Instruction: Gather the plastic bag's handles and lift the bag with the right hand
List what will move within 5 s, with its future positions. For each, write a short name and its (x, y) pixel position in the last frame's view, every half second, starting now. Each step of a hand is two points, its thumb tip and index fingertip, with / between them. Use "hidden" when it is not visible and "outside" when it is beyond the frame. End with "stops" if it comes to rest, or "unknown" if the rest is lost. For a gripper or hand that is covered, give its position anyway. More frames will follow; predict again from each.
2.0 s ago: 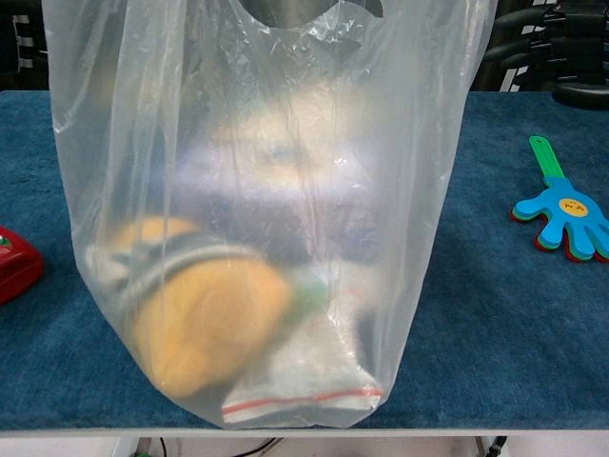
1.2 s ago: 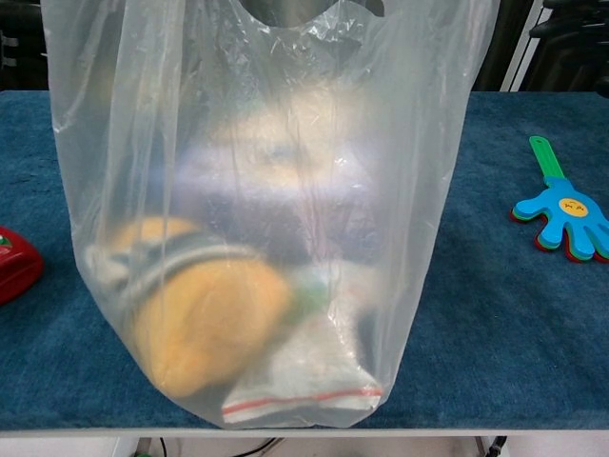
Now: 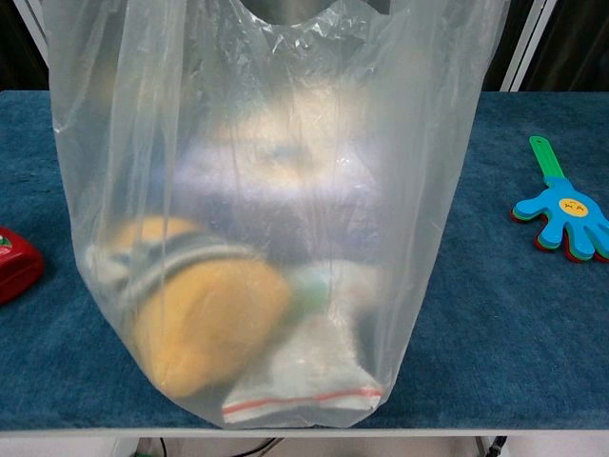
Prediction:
translucent plastic bag: (265, 189) (267, 188) (266, 189) (261, 191) (266, 186) (268, 180) (280, 182) stops
right robot hand: outside (485, 73)/(495, 5) (495, 88)/(509, 5) outside outside outside outside outside outside outside outside

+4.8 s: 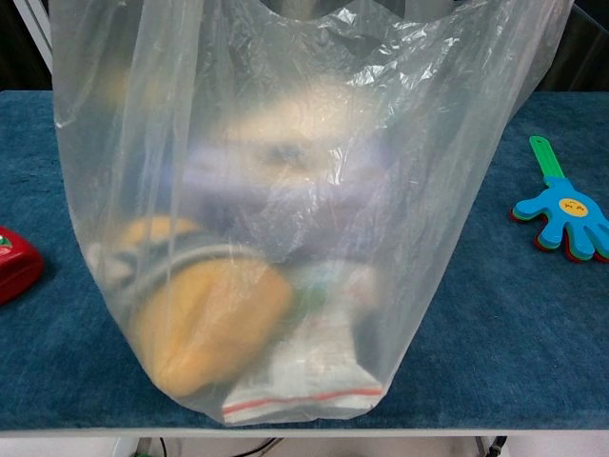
translucent plastic bag: (282, 182) (283, 183) (282, 186) (278, 189) (263, 194) (255, 196) (255, 194) (264, 195) (266, 196) (270, 196) (275, 195)
yellow plush toy: (192, 303) (192, 303) (195, 300) (197, 298) (199, 296) (200, 295) (201, 291) (203, 288) (203, 291) (204, 290) (207, 284)
right robot hand: outside outside outside (388, 4)/(370, 19) (315, 3)/(309, 17) (298, 2)/(290, 14) outside outside outside outside outside

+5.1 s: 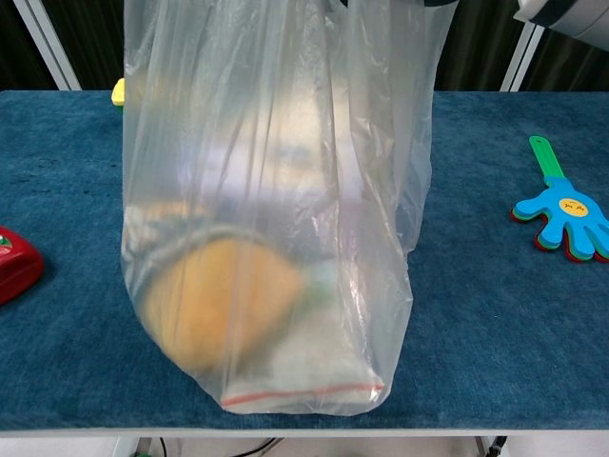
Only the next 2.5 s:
translucent plastic bag: (277, 195) (278, 192) (276, 188) (274, 182) (286, 163) (304, 131)
yellow plush toy: (208, 283) (208, 280) (208, 273) (206, 266) (206, 230) (212, 150)
white packet with red stripe: (312, 343) (312, 339) (311, 332) (308, 327) (284, 301) (268, 238)
lavender soft package: (285, 181) (286, 181) (288, 181) (294, 181) (327, 177) (365, 139)

